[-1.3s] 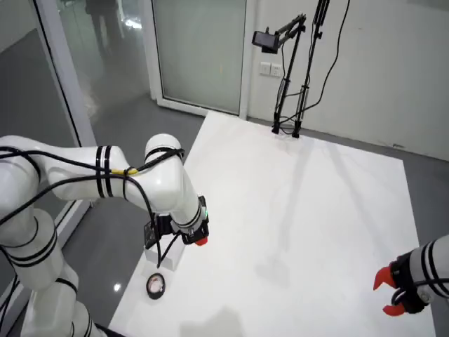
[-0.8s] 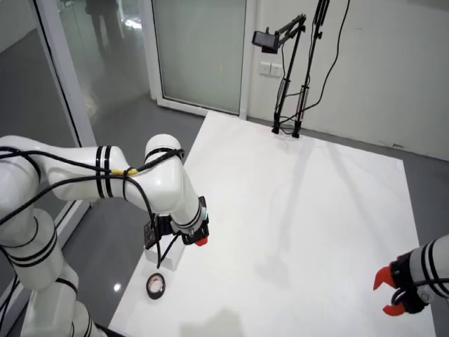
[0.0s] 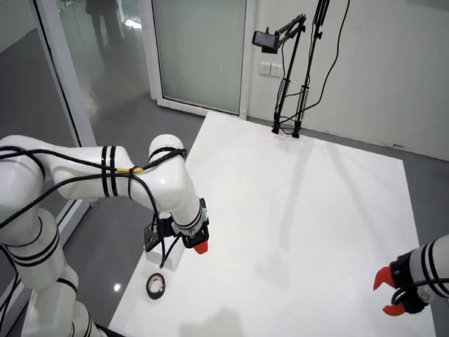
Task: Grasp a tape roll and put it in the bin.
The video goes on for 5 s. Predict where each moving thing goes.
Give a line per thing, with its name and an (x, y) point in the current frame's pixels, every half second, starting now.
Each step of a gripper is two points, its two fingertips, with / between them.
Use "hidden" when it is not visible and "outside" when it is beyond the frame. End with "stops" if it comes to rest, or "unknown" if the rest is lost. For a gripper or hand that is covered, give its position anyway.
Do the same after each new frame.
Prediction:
gripper: (198, 235)/(200, 247) (192, 245)/(196, 266) (185, 255)/(190, 278) (176, 260)/(181, 282) (167, 266)/(172, 287) (160, 268)/(163, 290) (156, 266)/(157, 288) (158, 267)/(159, 290) (161, 272)/(161, 295) (162, 277)/(162, 297) (163, 288)/(163, 289)

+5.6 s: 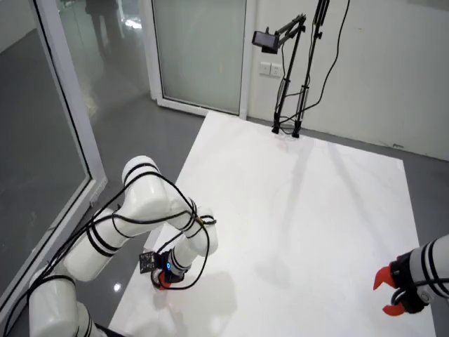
black tape roll: (160, 277) (162, 270) (160, 245) (158, 227) (160, 223) (164, 224) (170, 235) (173, 244) stops
gripper: (164, 285)/(164, 285) (167, 276)/(167, 276) (167, 252)/(167, 253) (163, 231)/(163, 231) (164, 228)/(164, 228) (168, 229)/(168, 229) (171, 226)/(173, 237) (171, 232)/(171, 234) (171, 228)/(171, 229) (180, 221)/(180, 221) (191, 229)/(191, 230)

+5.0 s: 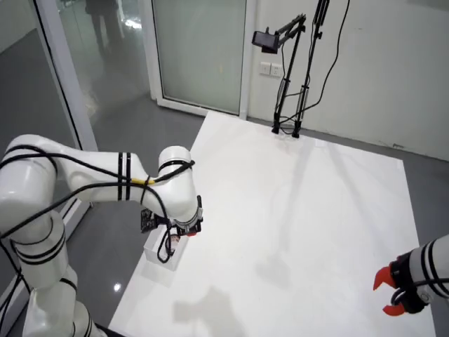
gripper: (191, 229)/(191, 230) (194, 254)/(194, 254) (193, 265)/(193, 265) (193, 266)/(193, 266) (193, 262)/(193, 262) (191, 234)/(191, 235) (189, 226)/(189, 227) (192, 238)/(192, 238) (191, 232)/(191, 232) (189, 226)/(189, 226) (191, 234)/(191, 234)

